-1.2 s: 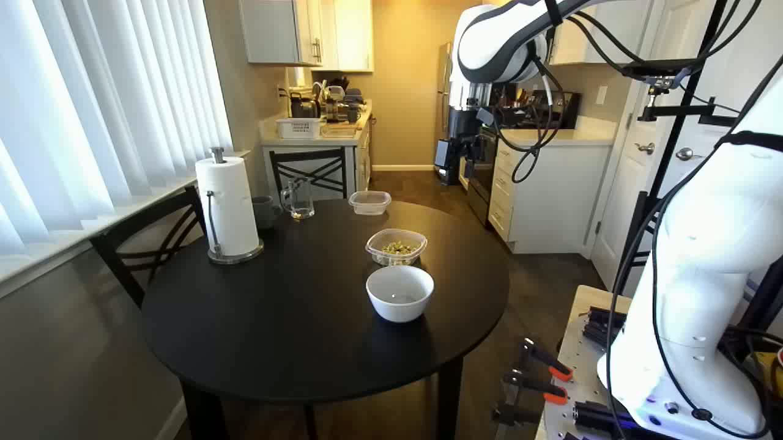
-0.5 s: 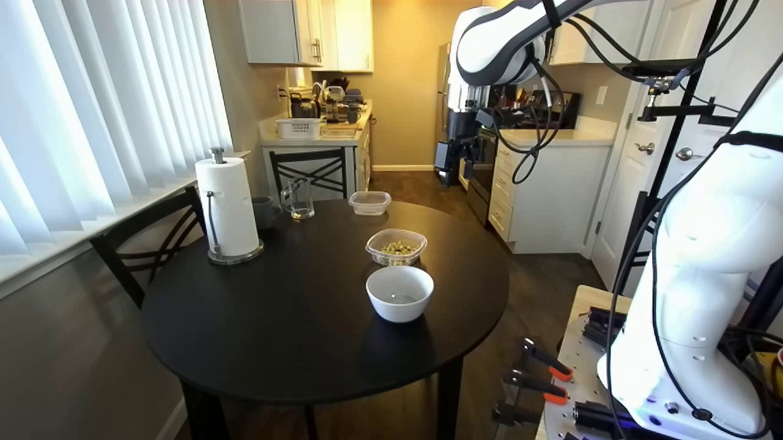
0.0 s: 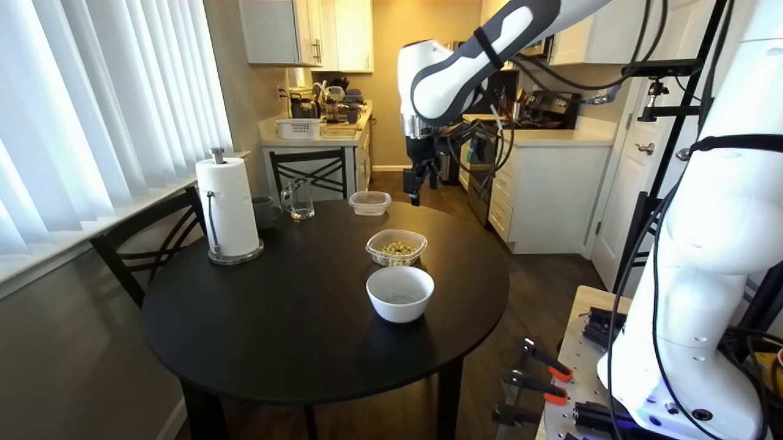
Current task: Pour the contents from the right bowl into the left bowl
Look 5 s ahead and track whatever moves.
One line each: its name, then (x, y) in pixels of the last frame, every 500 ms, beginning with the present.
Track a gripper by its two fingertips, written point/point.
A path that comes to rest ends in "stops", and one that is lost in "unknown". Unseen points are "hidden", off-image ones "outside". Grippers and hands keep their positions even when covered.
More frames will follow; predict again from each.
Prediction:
clear plastic container: (396, 247) (396, 247) (396, 247) (397, 247) (398, 247) (399, 238) (403, 226) (399, 220) (389, 222) (396, 228) (404, 231)
yellow food pieces: (398, 251) (398, 251) (398, 251) (398, 251) (399, 251) (400, 243) (404, 233) (400, 228) (389, 236) (396, 247) (404, 265)
gripper: (434, 189)/(417, 204) (405, 216)/(389, 232) (396, 235)/(380, 251) (390, 255)/(378, 267) (384, 260)/(379, 265) (381, 252)/(380, 253) (385, 222)/(384, 223) (376, 221)/(375, 221) (365, 214)/(363, 214) (378, 219)/(377, 217) (386, 216)/(385, 215)

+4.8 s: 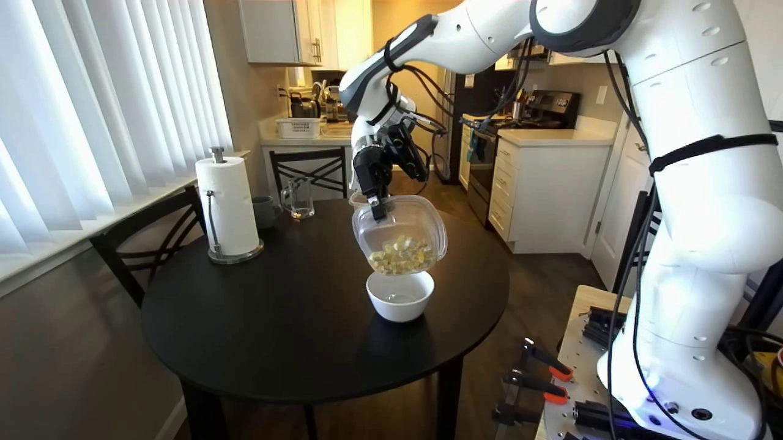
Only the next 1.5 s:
yellow food pieces: (401, 255) (408, 278) (399, 295) (399, 295)

